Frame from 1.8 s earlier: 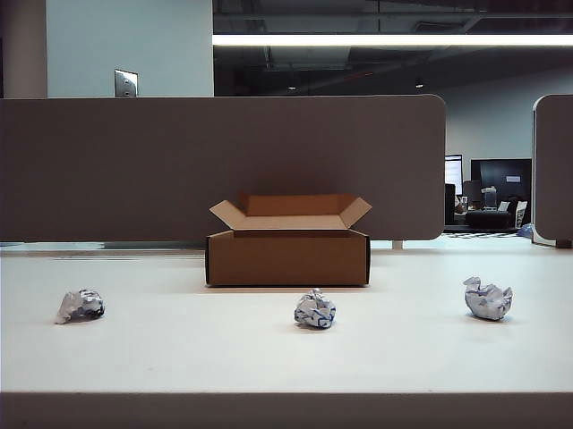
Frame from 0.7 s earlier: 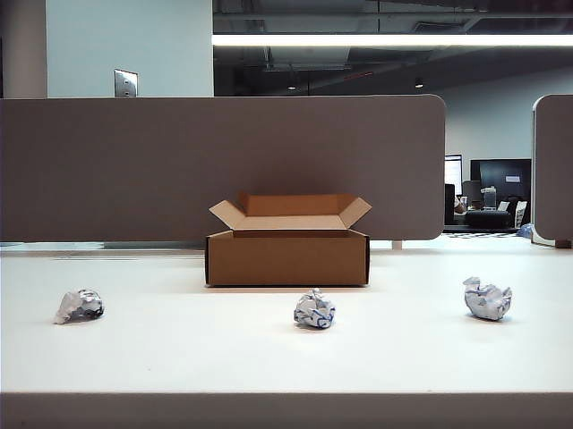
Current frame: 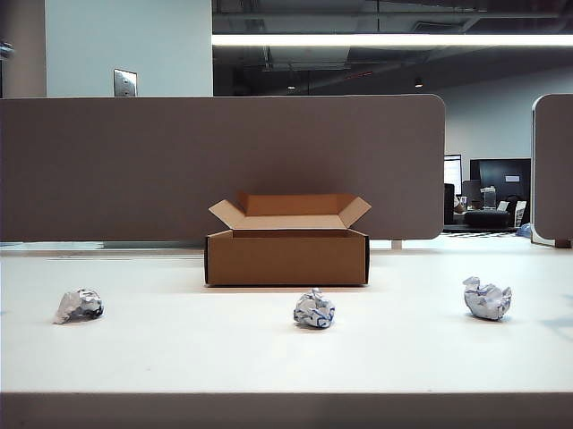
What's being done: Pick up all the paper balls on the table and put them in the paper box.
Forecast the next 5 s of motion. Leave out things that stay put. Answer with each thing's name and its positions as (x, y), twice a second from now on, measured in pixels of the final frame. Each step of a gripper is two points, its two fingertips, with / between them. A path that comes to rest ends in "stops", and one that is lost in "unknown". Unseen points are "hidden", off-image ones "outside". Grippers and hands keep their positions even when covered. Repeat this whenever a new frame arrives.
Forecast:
robot's left gripper: (12, 60)/(13, 60) (58, 153)/(79, 149) (57, 209)/(83, 206) (56, 276)/(85, 271) (57, 278)/(98, 272) (65, 315)/(106, 319) (63, 307)/(102, 315) (64, 306)/(104, 313) (66, 306)/(105, 313) (64, 315)/(102, 320) (68, 317)/(94, 320)
robot's right gripper: (559, 23)/(559, 23) (488, 151)/(514, 151) (463, 164)/(533, 177) (467, 215)/(541, 228) (467, 223)/(541, 234) (453, 248)/(527, 258) (455, 258)/(531, 264) (461, 281)/(540, 288) (462, 301)/(531, 306) (474, 306)/(529, 310) (481, 308)/(516, 311)

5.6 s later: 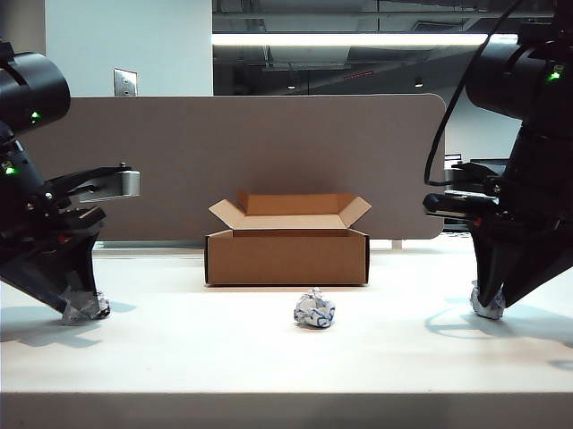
crumpled paper ball: (87, 307) (87, 307) (98, 303) (102, 300) (104, 299) (104, 298) (106, 298) (120, 267) (189, 161) hidden hidden
crumpled paper ball: (488, 300) (488, 300) (488, 300) (487, 300) (486, 299) (486, 299) (486, 299) (486, 299) (379, 152) hidden hidden
robot's left gripper: (72, 316)/(93, 318) (72, 316)/(93, 318) (75, 316)/(90, 318) (93, 274)/(122, 276) (94, 299)/(128, 299) (99, 306)/(126, 306) (106, 305)/(126, 304) (117, 287)/(135, 284) (194, 163)/(209, 160) (243, 189)/(263, 179) (215, 162)/(236, 149)
robot's right gripper: (486, 306)/(505, 308) (488, 306)/(503, 307) (488, 306)/(503, 307) (488, 306)/(502, 307) (486, 304)/(501, 306) (486, 304)/(501, 306) (487, 304)/(502, 305) (488, 304)/(502, 305) (372, 154)/(381, 156) (303, 191)/(321, 194) (313, 166)/(344, 174)

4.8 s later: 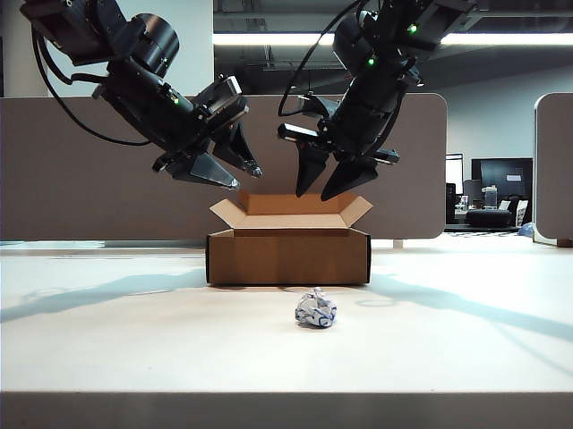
crumpled paper ball with blue markings: (315, 309) (315, 309) (315, 309) (315, 309) (318, 309) (320, 309) (311, 283) (286, 160) (303, 198) hidden hidden
robot's left gripper: (243, 188)/(263, 178) (153, 138)/(176, 126) (33, 109)/(54, 94) outside/(7, 58) outside outside outside outside outside/(5, 57) outside outside
robot's right gripper: (299, 196)/(322, 201) (313, 159)/(348, 170) (301, 223)/(340, 221) (278, 276)/(328, 265) (292, 325)/(336, 310) (311, 318)/(339, 312) (316, 308)/(329, 305) (282, 145)/(293, 145) (288, 194)/(324, 193) (324, 101)/(344, 101) outside

